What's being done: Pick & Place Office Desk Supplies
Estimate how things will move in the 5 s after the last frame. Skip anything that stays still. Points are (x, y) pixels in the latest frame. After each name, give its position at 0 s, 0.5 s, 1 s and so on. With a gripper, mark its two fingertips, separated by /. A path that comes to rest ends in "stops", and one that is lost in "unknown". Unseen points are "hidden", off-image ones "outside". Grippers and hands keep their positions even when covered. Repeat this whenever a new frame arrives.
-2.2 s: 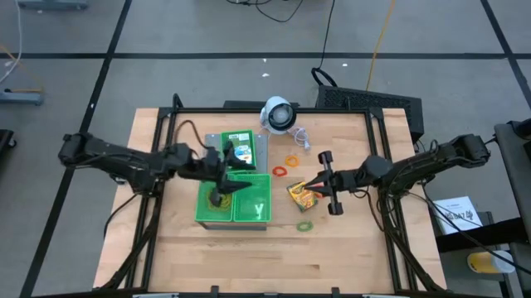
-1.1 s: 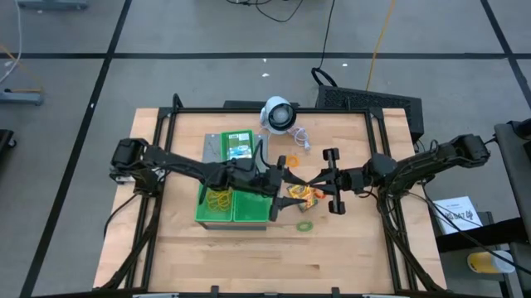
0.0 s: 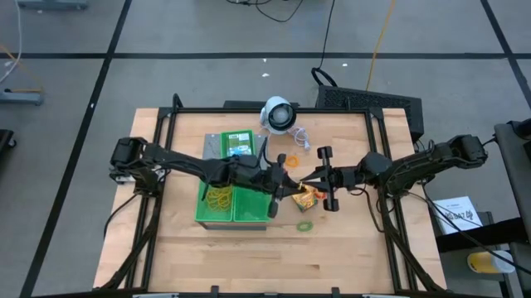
yellow rubber band: (300, 187) (270, 180) (229, 180) (224, 192) stops
yellow rubber band: (321, 197) (321, 197) (321, 197) (321, 197) (321, 197) (321, 197) (321, 197) (321, 197) (321, 197) (319, 197) (312, 191)
robot's left gripper: (305, 190)/(305, 191) (276, 181)/(276, 182) (228, 175)/(228, 175) (222, 188)/(222, 189) (220, 188)/(224, 195) (211, 165)/(215, 177) (213, 160)/(216, 176) (208, 156)/(209, 170) (208, 152)/(210, 165) (208, 150)/(210, 164) (206, 147)/(208, 160)
robot's right gripper: (301, 181)/(301, 181) (308, 178)/(307, 171) (316, 178)/(316, 171) (316, 177)/(316, 171) (316, 177)/(316, 171) (316, 178)/(316, 172) (314, 187)/(315, 180) (317, 197)/(318, 189) (317, 198)/(318, 192) (317, 195)/(317, 195) (310, 188)/(310, 188)

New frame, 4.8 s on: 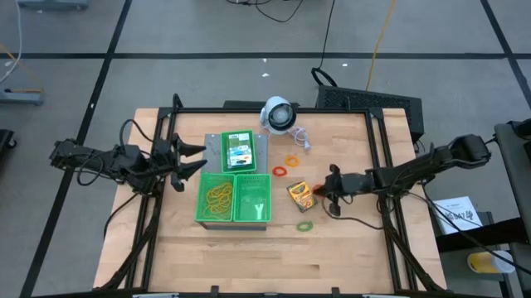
yellow rubber band: (313, 194) (311, 187) (306, 187) (299, 184) (298, 184) (299, 184) (298, 184) (295, 186) (271, 184) (231, 180) (216, 186)
robot's left gripper: (207, 149)/(208, 161) (207, 142)/(209, 155) (232, 153)/(233, 168) (278, 173)/(277, 190) (304, 184)/(302, 199) (304, 186)/(301, 201) (304, 181)/(302, 195) (302, 187)/(302, 188) (277, 184)/(277, 184) (230, 179)/(230, 180) (221, 183)/(222, 185)
robot's right gripper: (313, 193)/(313, 193) (311, 182)/(311, 182) (310, 184)/(310, 184) (302, 182)/(302, 182) (302, 185)/(302, 184) (300, 181)/(300, 181) (298, 181)/(298, 181) (296, 180)/(296, 179) (307, 173)/(307, 163) (315, 176)/(315, 166) (315, 175)/(315, 167)

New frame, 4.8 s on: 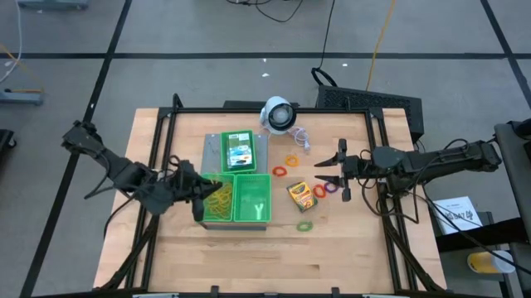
yellow rubber band: (216, 182) (217, 190) stops
red ring: (280, 171) (280, 171) (280, 171) (280, 171) (280, 171) (280, 172) (280, 173) (282, 177) (284, 190) (284, 200) (277, 198)
robot's left gripper: (222, 183)/(223, 184) (217, 180)/(220, 185) (213, 168)/(218, 181) (217, 165)/(220, 177) (209, 156)/(211, 167) (213, 156)/(215, 168) (215, 157)/(217, 168) stops
robot's right gripper: (315, 175)/(315, 167) (315, 176)/(315, 167) (316, 177)/(315, 169) (315, 169)/(316, 162) (299, 169)/(301, 161) (279, 170)/(282, 160) (287, 174)/(290, 168) (292, 172)/(292, 171) (290, 163)/(290, 163) (283, 196)/(283, 196) (274, 191)/(274, 190)

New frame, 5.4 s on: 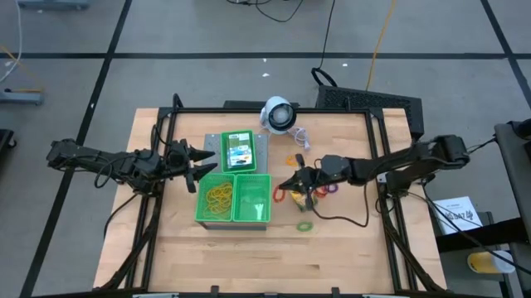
red ring: (279, 194) (284, 190) (290, 187) (290, 185) (290, 182) (289, 178) (260, 196) stops
robot's left gripper: (215, 154)/(218, 164) (219, 155)/(219, 167) (261, 172)/(260, 188) (288, 173)/(288, 188) (289, 172)/(290, 186) (289, 176)/(289, 178) (261, 192)/(261, 194) (252, 191)/(253, 199) (246, 167)/(248, 183) (231, 152)/(234, 167) (228, 147)/(232, 160)
robot's right gripper: (279, 187)/(278, 187) (291, 179)/(291, 179) (292, 180)/(292, 180) (293, 177)/(293, 177) (294, 176)/(294, 176) (294, 177)/(294, 175) (302, 180)/(301, 168) (306, 182)/(305, 171) (306, 176)/(306, 166) (300, 162)/(303, 153) (292, 165)/(295, 157)

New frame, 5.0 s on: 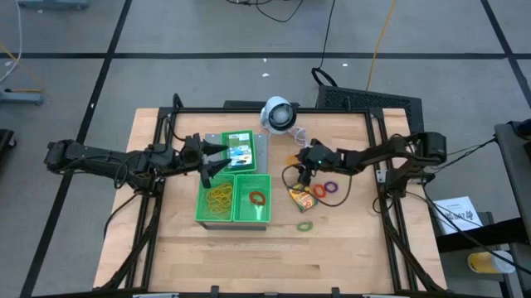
orange ring: (292, 161) (292, 161) (291, 161) (290, 161) (288, 168) (288, 182) (290, 188) (291, 190) (292, 190) (285, 193) (260, 198)
robot's left gripper: (228, 147)/(232, 160) (228, 147)/(232, 159) (228, 147)/(232, 159) (231, 149)/(235, 160) (242, 154)/(244, 167) (258, 164)/(258, 179) (280, 174)/(280, 190) (291, 178)/(291, 193) (291, 180)/(291, 189) (286, 189)/(286, 190) (263, 194)/(263, 195)
robot's right gripper: (292, 165)/(295, 157) (294, 170)/(297, 163) (302, 171)/(303, 170) (292, 166)/(293, 165) (290, 171)/(290, 171) (293, 188)/(292, 187) (294, 193)/(294, 193) (295, 195)/(294, 194) (294, 195)/(294, 194) (295, 197)/(293, 194) (301, 202)/(297, 191)

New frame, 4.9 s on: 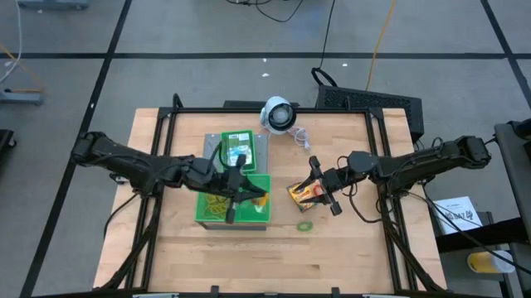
purple ring: hidden hidden hidden (331, 187) (331, 187) (331, 188) (330, 189) (328, 189) (322, 188) (316, 187) (303, 192)
robot's left gripper: (268, 193)/(268, 194) (252, 189)/(252, 190) (250, 187)/(252, 197) (245, 175)/(245, 191) (240, 165)/(241, 181) (232, 158)/(234, 173) (233, 153)/(235, 168) (234, 154)/(236, 168) (240, 155)/(242, 169) (262, 166)/(262, 181) (288, 179)/(287, 195)
robot's right gripper: (300, 201)/(295, 191) (305, 200)/(300, 190) (305, 200)/(300, 191) (308, 195)/(305, 186) (322, 187)/(323, 180) (332, 193)/(333, 186) (334, 197)/(336, 192) (328, 191)/(328, 190) (314, 183)/(314, 183) (318, 185)/(318, 185) (303, 196)/(302, 195)

